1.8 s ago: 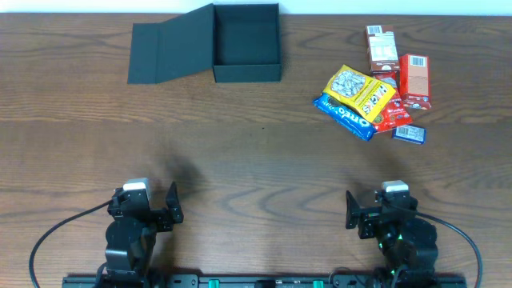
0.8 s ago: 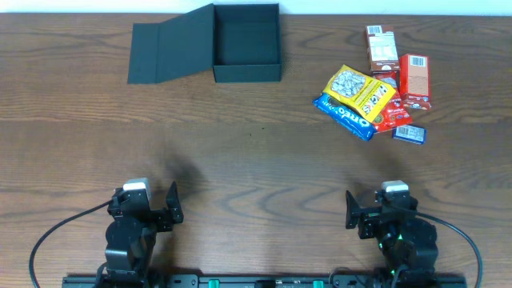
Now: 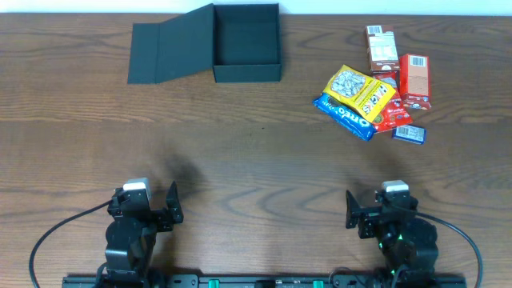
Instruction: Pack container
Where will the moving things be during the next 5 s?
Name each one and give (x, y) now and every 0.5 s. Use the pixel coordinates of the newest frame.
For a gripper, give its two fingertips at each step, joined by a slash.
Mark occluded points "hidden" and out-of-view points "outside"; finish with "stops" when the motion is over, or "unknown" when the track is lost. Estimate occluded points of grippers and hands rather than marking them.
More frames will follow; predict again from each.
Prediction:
black box with hinged lid: (210, 46) (210, 46) (210, 46) (210, 46) (210, 46) (210, 46) (210, 46) (210, 46) (210, 48) (210, 75) (210, 82)
robot's left gripper: (139, 183)/(177, 183) (139, 183)/(177, 183) (139, 183)/(177, 183) (139, 183)/(177, 183) (149, 169)/(183, 172) (174, 119)/(206, 125) (220, 30)/(254, 35) (246, 47)/(278, 52) (244, 54)/(276, 59) (236, 101)/(267, 107) (237, 83)/(272, 87)
robot's right gripper: (349, 191)/(390, 186) (337, 179)/(366, 175) (337, 146)/(370, 143) (338, 103)/(376, 107) (376, 89)/(416, 102) (404, 80)/(441, 99) (422, 87)/(459, 109) (425, 87)/(462, 108) stops

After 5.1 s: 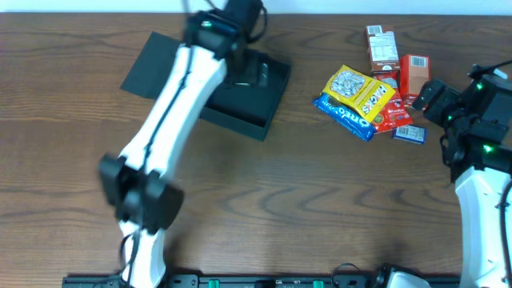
black box with hinged lid: (210, 82) (210, 82) (210, 82) (212, 82) (238, 85) (250, 99) (255, 99) stops
robot's left gripper: (223, 72)/(262, 72) (219, 136)/(246, 114) (224, 128)/(250, 105) (232, 114)/(235, 112) (229, 114)/(229, 113) (221, 120)/(222, 120) (229, 113)/(230, 113) (215, 89)/(251, 92) (184, 64)/(224, 61) stops
robot's right gripper: (426, 83)/(463, 104) (425, 81)/(463, 102) (425, 82)/(462, 103) (425, 83)/(463, 103) (424, 83)/(462, 103) (424, 83)/(463, 103) (424, 83)/(463, 103) (438, 53)/(481, 71) (377, 39)/(413, 46) (355, 69)/(387, 75) (376, 71)/(405, 85)

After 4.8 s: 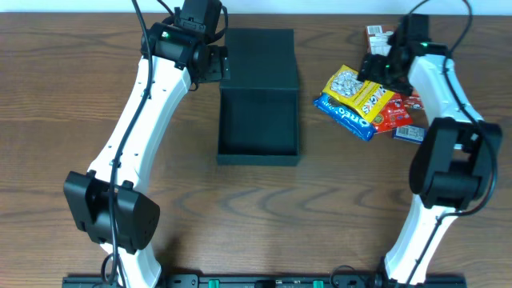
yellow candy bag: (359, 93) (352, 93) (346, 93) (343, 94) (340, 94) (340, 94) (336, 95) (333, 95) stops
red candy bag: (387, 103) (382, 103) (376, 103) (372, 106) (369, 108) (369, 108) (364, 108) (360, 109) (361, 110) stops
blue Oreo pack: (344, 117) (342, 118) (339, 120) (337, 121) (334, 122) (334, 122) (331, 124) (328, 125) stops
robot's left gripper: (182, 67)/(221, 64) (182, 64)/(222, 61) (182, 64)/(222, 60) (182, 62)/(222, 59) (183, 60)/(223, 57) stops
robot's right gripper: (363, 74)/(394, 85) (363, 76)/(388, 89) (366, 82)/(373, 86) (362, 88)/(374, 95) (369, 77)/(387, 85) (357, 81)/(376, 87) (355, 89)/(362, 90) (359, 91)/(359, 91) (359, 67)/(370, 69) (333, 70)/(355, 67) (326, 89)/(342, 87)

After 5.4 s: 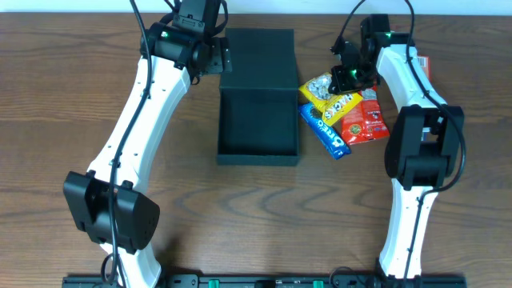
yellow candy bag: (330, 97) (312, 89) (276, 81) (261, 99) (248, 118) (245, 121) (241, 124) (239, 129) stops
robot's left gripper: (183, 57)/(222, 53) (151, 57)/(191, 47) (97, 71)/(134, 49) (94, 70)/(132, 49) stops
robot's right gripper: (332, 91)/(332, 91) (341, 36)/(342, 36) (279, 65)/(279, 65) (242, 97)/(243, 97) (250, 102)/(251, 102) (252, 107)/(253, 107) (244, 110)/(244, 110) (221, 110)/(255, 123) (249, 119)/(249, 119) (250, 137)/(250, 137) (252, 111)/(252, 111)

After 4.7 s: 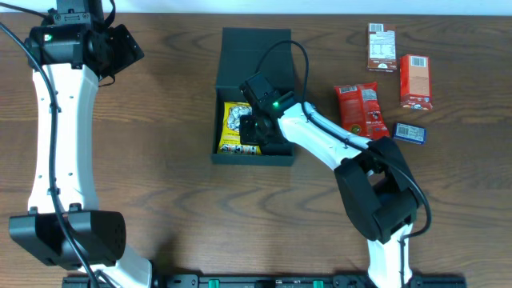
red candy bag: (362, 114) (362, 114) (362, 114) (362, 114) (362, 114) (362, 114) (357, 113) (351, 112) (348, 82) (312, 59) (263, 95)
robot's right gripper: (249, 139)/(249, 139) (267, 99)/(267, 99) (267, 132)/(267, 132) (255, 135)/(255, 135) (266, 112)/(266, 112) (372, 92)/(372, 92) (372, 99)/(394, 104) (365, 102)/(376, 105) (360, 73)/(360, 73) (300, 35)/(300, 35) (272, 91)/(272, 91)

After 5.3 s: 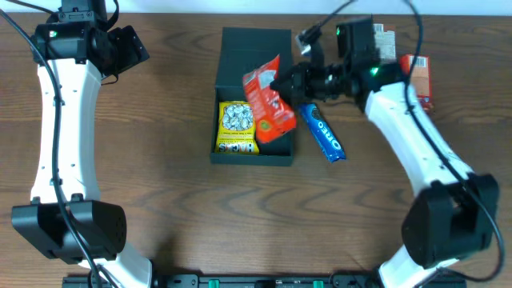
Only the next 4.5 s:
red candy bag: (269, 101) (242, 115) (235, 127) (238, 123) (234, 126) stops
robot's left gripper: (101, 67)/(137, 48) (101, 67)/(137, 48) (101, 67)/(137, 48) (101, 67)/(137, 48) (101, 67)/(137, 48) (101, 67)/(137, 48) (101, 67)/(137, 48) (129, 61)/(167, 46) (137, 62)/(176, 48) (137, 60)/(176, 46)
robot's right gripper: (270, 90)/(270, 90) (237, 101)/(237, 101) (242, 107)/(242, 107) (244, 110)/(244, 110) (232, 108)/(246, 128) (242, 86)/(257, 104) (316, 49)/(358, 56) outside (392, 16)/(392, 16) (412, 25)/(412, 25)

